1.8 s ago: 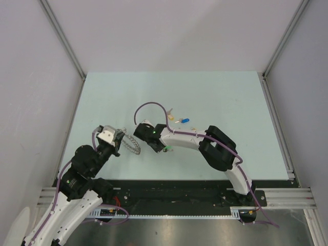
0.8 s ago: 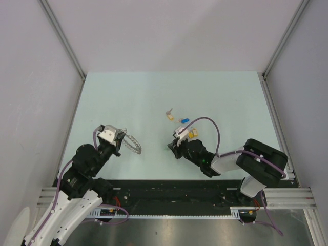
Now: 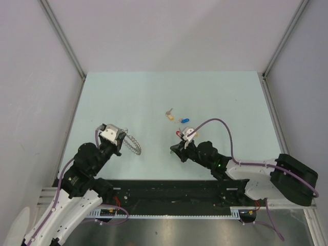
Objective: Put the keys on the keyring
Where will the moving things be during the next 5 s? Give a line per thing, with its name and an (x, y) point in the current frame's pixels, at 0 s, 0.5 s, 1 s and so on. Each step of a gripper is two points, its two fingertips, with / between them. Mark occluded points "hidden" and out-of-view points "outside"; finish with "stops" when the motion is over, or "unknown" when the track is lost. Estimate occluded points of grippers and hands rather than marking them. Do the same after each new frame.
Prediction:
key with green tag: (172, 151) (167, 153) (164, 151) (165, 150) (165, 149) (166, 149) (166, 149) (166, 149) (166, 149) (163, 148) (166, 142)
robot's left gripper: (125, 133)/(125, 133) (125, 133)/(125, 133) (125, 133)/(125, 133) (125, 133)/(125, 133) (126, 133)/(126, 133) (126, 133)/(126, 133) (127, 133)/(127, 133) (127, 133)/(127, 133) (127, 133)/(127, 133) (132, 135)/(132, 135) (138, 128)/(138, 128)
robot's right gripper: (171, 147)/(171, 147) (163, 148)/(163, 148) (161, 146)/(162, 145) (160, 142)/(165, 137) (158, 135)/(162, 133) (162, 144)/(165, 143) (162, 145)/(163, 145) (162, 146)/(162, 146) (164, 146)/(164, 146) (163, 145)/(163, 145) (168, 139)/(168, 139)

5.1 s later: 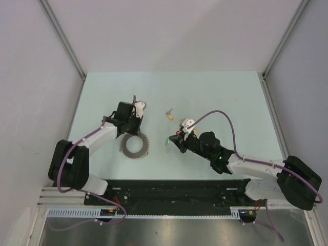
robot's left gripper: (139, 130)/(139, 130) (139, 124)/(146, 127) (156, 127)/(158, 133) (169, 137)/(169, 140) (170, 138)/(171, 141) (171, 141)/(171, 141) (171, 140)/(171, 140) (171, 141)/(171, 141) (169, 142)/(169, 142) (169, 143)/(169, 143) (167, 140)/(168, 144)
robot's right gripper: (169, 137)/(169, 137) (174, 134)/(174, 134) (175, 134)/(175, 134) (174, 137)/(174, 137) (174, 137)/(174, 137) (174, 137)/(174, 137) (173, 138)/(173, 138) (174, 140)/(177, 136) (172, 142)/(174, 136) (170, 143)/(172, 139) (172, 142)/(172, 142)

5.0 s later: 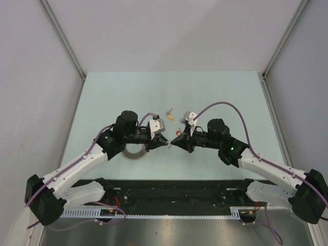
key with green tag: (170, 145) (178, 151) (180, 156) (174, 155) (171, 155) (169, 153) (174, 161) (169, 153) (166, 152) stops
robot's left gripper: (167, 141)/(168, 144) (149, 126)/(157, 139) (133, 126)/(144, 137) (129, 126)/(141, 136) (129, 126)/(141, 136) (127, 125)/(140, 135) (127, 125)/(140, 135) (127, 125)/(140, 135) (128, 125)/(141, 135) stops
robot's right gripper: (171, 142)/(171, 142) (183, 152)/(183, 152) (180, 154)/(180, 154) (171, 152)/(171, 152) (168, 151)/(168, 151) (171, 152)/(171, 152) (178, 160)/(178, 160) (170, 149)/(170, 149) (167, 149)/(167, 149) (166, 150)/(168, 147) (167, 139)/(174, 132)

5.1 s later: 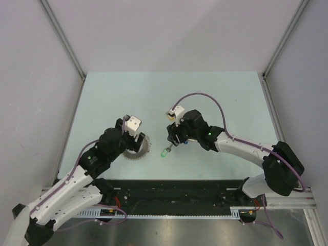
large metal keyring disc with wire loops: (134, 147) (134, 147) (134, 147) (134, 147) (134, 147) (134, 145) (136, 142) (136, 137) (138, 131) (151, 139) (168, 142)
robot's left gripper: (130, 128)/(143, 137) (120, 129)/(134, 133) (114, 126)/(130, 129) (115, 127)/(130, 130) (115, 127)/(131, 130) (115, 126)/(130, 130) (113, 126)/(129, 129) (112, 124)/(128, 128) (120, 119)/(133, 128) (147, 120)/(153, 134) (153, 124)/(154, 132)
robot's right gripper: (168, 139)/(175, 132) (157, 147)/(163, 140) (149, 147)/(151, 144) (145, 147)/(147, 145) (146, 150)/(147, 149) (148, 147)/(148, 147) (141, 138)/(141, 138) (136, 127)/(136, 127) (143, 116)/(143, 116) (159, 124)/(159, 124) (160, 129)/(160, 129)

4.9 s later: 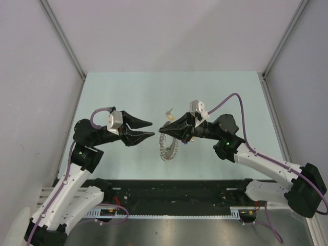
large metal keyring disc with wire loops: (169, 141) (164, 145) (159, 141) (161, 142) (159, 143) (155, 144) (150, 141) (136, 138) (132, 136) stops
robot's left gripper: (152, 124)/(154, 132) (157, 128)/(158, 134) (159, 131)/(160, 135) (160, 134)/(160, 134) (159, 133)/(159, 133) (154, 136)/(154, 136) (147, 134)/(147, 134) (132, 130)/(132, 130) (127, 128)/(127, 128) stops
robot's right gripper: (160, 129)/(160, 129) (159, 129)/(159, 129) (157, 130)/(157, 130) (157, 131)/(157, 131) (157, 136)/(158, 123) (167, 130)/(176, 116) (168, 137)/(178, 126) (166, 146)/(172, 140) (165, 148)/(167, 145) (166, 147)/(166, 146) (165, 148)/(165, 148)

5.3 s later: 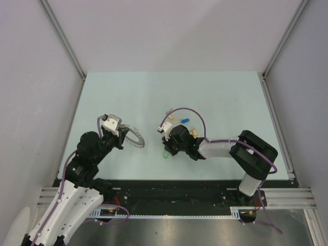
large metal keyring disc with wire loops: (132, 136) (143, 139) (151, 143) (160, 147) (163, 150) (165, 154) (167, 156) stops
key with green tag: (166, 153) (169, 141) (172, 141) (175, 140) (174, 144) (172, 149) (171, 152) stops
robot's left gripper: (128, 128)/(128, 128) (139, 132)/(139, 132) (150, 125)/(150, 125) (159, 137)/(159, 137) (162, 148)/(162, 148) (164, 149)/(164, 149) stops
robot's right gripper: (165, 148)/(165, 148) (168, 138)/(168, 138) (175, 132)/(175, 132) (176, 135)/(176, 135) (174, 144)/(174, 144) (171, 149)/(171, 149) stops

